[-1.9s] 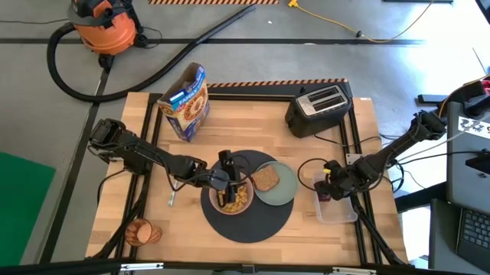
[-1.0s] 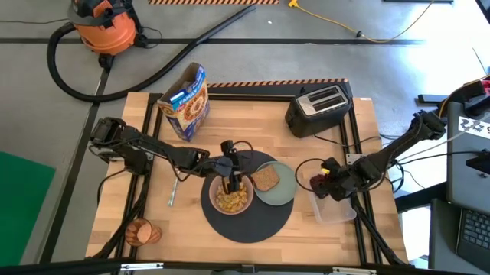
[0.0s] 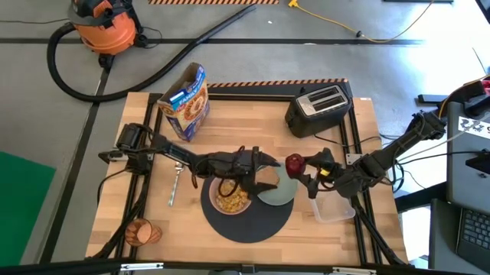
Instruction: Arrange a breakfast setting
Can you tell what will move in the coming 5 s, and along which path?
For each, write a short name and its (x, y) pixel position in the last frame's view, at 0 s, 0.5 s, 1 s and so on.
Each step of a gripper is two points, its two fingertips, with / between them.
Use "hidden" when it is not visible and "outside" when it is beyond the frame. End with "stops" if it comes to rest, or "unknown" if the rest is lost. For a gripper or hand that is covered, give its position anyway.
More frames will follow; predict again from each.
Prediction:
red apple: (296, 165) (295, 168) (292, 169) (289, 171) (287, 172) stops
robot's left gripper: (280, 165)/(277, 185) (285, 152)/(285, 174) (286, 152)/(285, 174) (285, 166)/(284, 174) (287, 166)/(285, 174) (288, 166)/(286, 174) (293, 171)/(291, 178) (292, 172)/(290, 178) (291, 176)/(291, 176) stops
robot's right gripper: (291, 173)/(298, 160) (290, 174)/(296, 162) (289, 180)/(293, 164) (285, 180)/(291, 164) (283, 181)/(288, 165) (283, 182)/(288, 165) (283, 183)/(288, 166) (283, 182)/(288, 165) (282, 181)/(288, 164) (282, 180)/(288, 164) (280, 189)/(285, 167)

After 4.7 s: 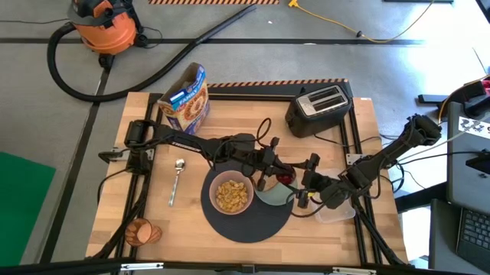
robot's left gripper: (291, 175)/(291, 175) (288, 173)/(288, 173) (290, 173)/(290, 173) (297, 175)/(297, 175) (297, 174)/(297, 174) (297, 172)/(297, 173) (298, 168)/(297, 175) (285, 167)/(284, 176) (220, 168)/(222, 176) (178, 171)/(185, 175) (172, 178)/(180, 182)
robot's right gripper: (282, 181)/(287, 165) (283, 184)/(289, 163) (300, 171)/(309, 151) (300, 170)/(310, 150) (300, 169)/(310, 149) (300, 169)/(310, 150) (300, 170)/(310, 150) (299, 172)/(309, 153) (293, 158)/(306, 142) (288, 153)/(300, 138) (288, 153)/(300, 138)

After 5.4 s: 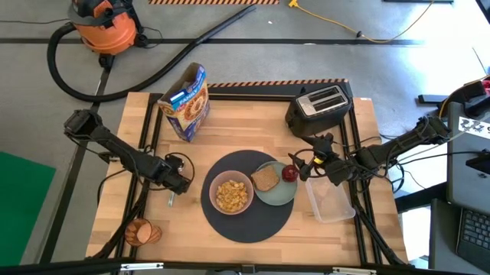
metal spoon: (176, 182) (186, 179) (209, 171) (214, 178) (213, 180) (213, 182) stops
robot's left gripper: (174, 180)/(179, 182) (183, 179)/(185, 179) (213, 167)/(214, 167) (217, 179)/(218, 179) (218, 175)/(219, 175) (215, 185)/(216, 185) (212, 182)/(214, 182) (205, 175)/(208, 177) (174, 190)/(174, 195) (148, 213)/(147, 218) (144, 218)/(143, 224)
robot's right gripper: (288, 153)/(300, 138) (288, 154)/(300, 138) (287, 155)/(299, 139) (286, 156)/(298, 141) (286, 159)/(297, 143) (285, 162)/(296, 146) (285, 164)/(295, 148) (283, 165)/(294, 149) (284, 163)/(295, 147) (285, 161)/(297, 145) (285, 155)/(298, 140)

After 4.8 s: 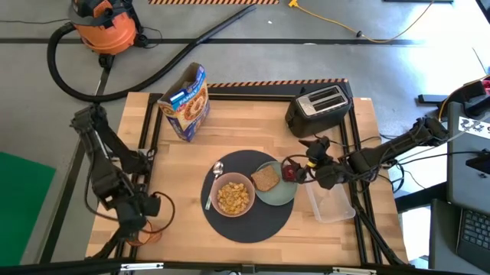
orange translucent cup: (143, 232) (143, 232) (144, 232) (159, 209) (194, 166) (222, 134) (230, 142) (237, 151) stops
robot's left gripper: (141, 219)/(140, 225) (143, 218)/(142, 224) (152, 220)/(151, 221) (164, 199)/(164, 199) (188, 157)/(188, 157) (213, 126)/(213, 127) (237, 133)/(237, 133) (239, 142)/(239, 142) (238, 140)/(239, 144) (236, 128)/(238, 134) (241, 166)/(240, 174)
robot's right gripper: (286, 157)/(298, 142) (284, 156)/(296, 141) (284, 156)/(296, 141) (286, 156)/(298, 141) (285, 154)/(297, 138) (287, 151)/(300, 136) (297, 144)/(312, 132) (297, 147)/(313, 136) (297, 147)/(312, 136) (288, 153)/(301, 139) (283, 195)/(284, 171)

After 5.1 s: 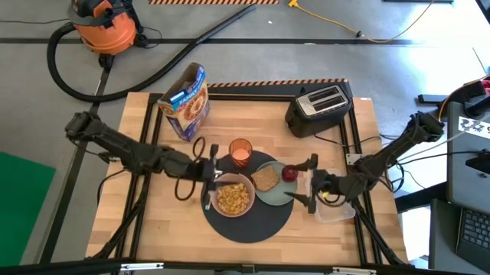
robot's left gripper: (239, 173)/(238, 181) (229, 157)/(229, 165) (213, 155)/(213, 162) (210, 146)/(211, 153) (201, 145)/(201, 152) (199, 148)/(199, 154) (202, 154)/(201, 156) (201, 156)/(201, 156) (193, 157)/(193, 158) stops
robot's right gripper: (284, 193)/(286, 170) (282, 185)/(285, 162) (304, 185)/(302, 160) (303, 157)/(305, 137) (308, 153)/(311, 134) (307, 158)/(309, 140) (306, 157)/(308, 142) (307, 151)/(307, 149) (306, 154)/(306, 153) stops

